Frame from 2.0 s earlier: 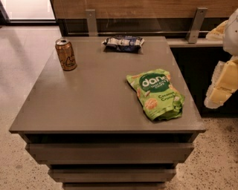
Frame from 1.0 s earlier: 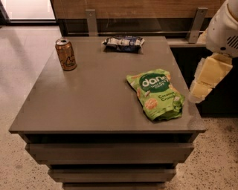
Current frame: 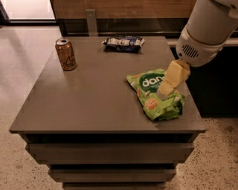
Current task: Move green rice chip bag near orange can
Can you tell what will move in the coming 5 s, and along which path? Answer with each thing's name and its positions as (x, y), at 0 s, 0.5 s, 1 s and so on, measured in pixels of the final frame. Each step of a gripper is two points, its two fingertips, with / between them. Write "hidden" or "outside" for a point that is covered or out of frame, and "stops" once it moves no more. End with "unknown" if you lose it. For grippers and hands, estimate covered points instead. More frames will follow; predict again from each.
green rice chip bag: (157, 94) (157, 94) (157, 94) (157, 94) (157, 94) (156, 94) (157, 92) (157, 89) (157, 81) (158, 72) (158, 68)
robot gripper: (161, 97)/(185, 50) (152, 96)/(179, 56) (147, 99)/(176, 64) (145, 103)/(173, 72) (144, 107)/(171, 81) (146, 107)/(166, 85) (152, 102)/(158, 93) (153, 98)/(159, 90) (154, 91)/(159, 84) (156, 83)/(161, 76) (157, 79)/(161, 72)

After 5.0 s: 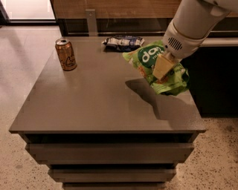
green rice chip bag: (158, 68) (151, 58) (138, 50) (127, 47) (120, 48) (112, 50) (106, 51) (104, 51) (103, 52) (103, 50) (101, 47)
robot gripper: (157, 79)/(161, 72) (151, 70)/(155, 63) (141, 62)/(143, 55) (132, 58)/(133, 52) (125, 58)/(126, 52) (117, 60)/(119, 54) (112, 60)/(113, 55) (110, 60)/(111, 54) (108, 61)/(110, 55) (106, 59)/(109, 53) (104, 56)/(106, 50)

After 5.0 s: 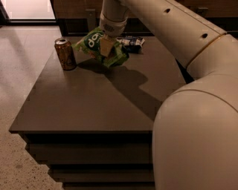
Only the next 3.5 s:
green rice chip bag: (101, 47) (99, 47) (99, 48) (97, 48) (97, 48) (99, 53) (100, 58) (100, 58)
robot gripper: (104, 56)/(106, 50) (101, 56)/(104, 50) (100, 56)/(103, 50) (98, 55)/(101, 49) (98, 55)/(101, 49) (95, 60)/(105, 44) (92, 65)/(108, 38) (93, 66)/(110, 38)

